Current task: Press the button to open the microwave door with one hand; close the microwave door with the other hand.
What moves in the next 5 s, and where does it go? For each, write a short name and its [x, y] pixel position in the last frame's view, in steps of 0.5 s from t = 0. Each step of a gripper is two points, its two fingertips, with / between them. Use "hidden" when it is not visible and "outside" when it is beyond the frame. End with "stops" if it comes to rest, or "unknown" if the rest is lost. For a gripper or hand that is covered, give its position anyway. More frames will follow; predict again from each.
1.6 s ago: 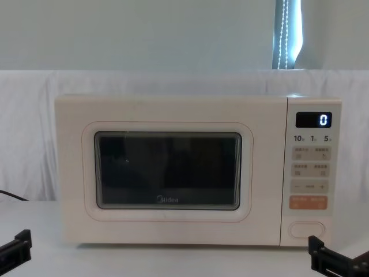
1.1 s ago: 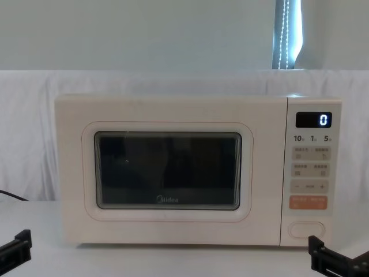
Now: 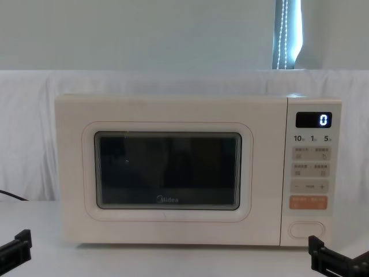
right gripper: [313, 244]/[368, 241] [318, 242]/[366, 236] [324, 240]/[362, 233] [338, 239]/[353, 236] [344, 237]/[351, 236] [337, 232]/[344, 231] [326, 229]/[332, 227] [317, 227]/[323, 226] [310, 228]/[316, 227] [306, 230]/[312, 230] [305, 230]/[311, 230]

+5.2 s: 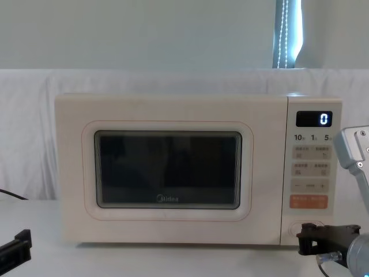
cream microwave door: [171, 170] [171, 170] [171, 170] [171, 170] [171, 170] [149, 175] [121, 182] [94, 189] [84, 190] stops
right gripper: [304, 230]/[310, 229] [305, 230]/[311, 229] [307, 230]/[313, 230] [310, 231]/[315, 230] [307, 228]/[313, 228] [308, 229]/[314, 228] [310, 229]/[315, 229] [311, 230]/[317, 230] [321, 226]/[327, 225] [364, 223]/[368, 222] [368, 234]/[368, 233]

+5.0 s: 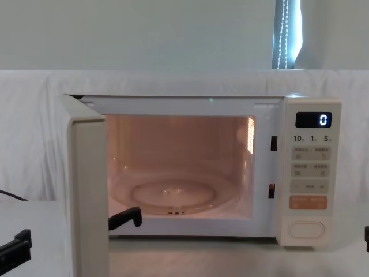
left gripper: [27, 237]/[0, 237] [27, 237]/[0, 237] [27, 237]/[0, 237] [27, 237]/[0, 237] [27, 237]/[0, 237] [27, 237]/[0, 237] [27, 237]/[0, 237] [27, 237]/[0, 237] [22, 232]/[0, 232] [13, 223]/[0, 223] [5, 215]/[0, 215]

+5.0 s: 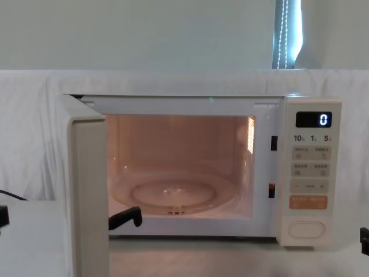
cream microwave door: [84, 190] [94, 190] [104, 190] [114, 190] [145, 188] [164, 185] [173, 181] [175, 178] [175, 175] [173, 172] [173, 171]
left gripper: [5, 215]/[0, 215] [32, 187]/[27, 187] [59, 160]/[53, 159] [85, 133]/[80, 132] [121, 123]/[117, 122] [147, 125]/[142, 124] [165, 125]/[160, 124] [170, 123]/[165, 123] [174, 124]/[169, 123] stops

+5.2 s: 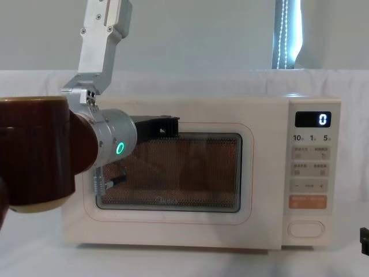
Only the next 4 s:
left gripper: [176, 126]/[170, 125] [179, 124]/[173, 123] [175, 122]/[169, 121] [169, 119]/[163, 119] [134, 142]/[110, 139] [92, 171]/[45, 165] [62, 194]/[5, 188] [52, 210]/[3, 206] [42, 226]/[1, 225]

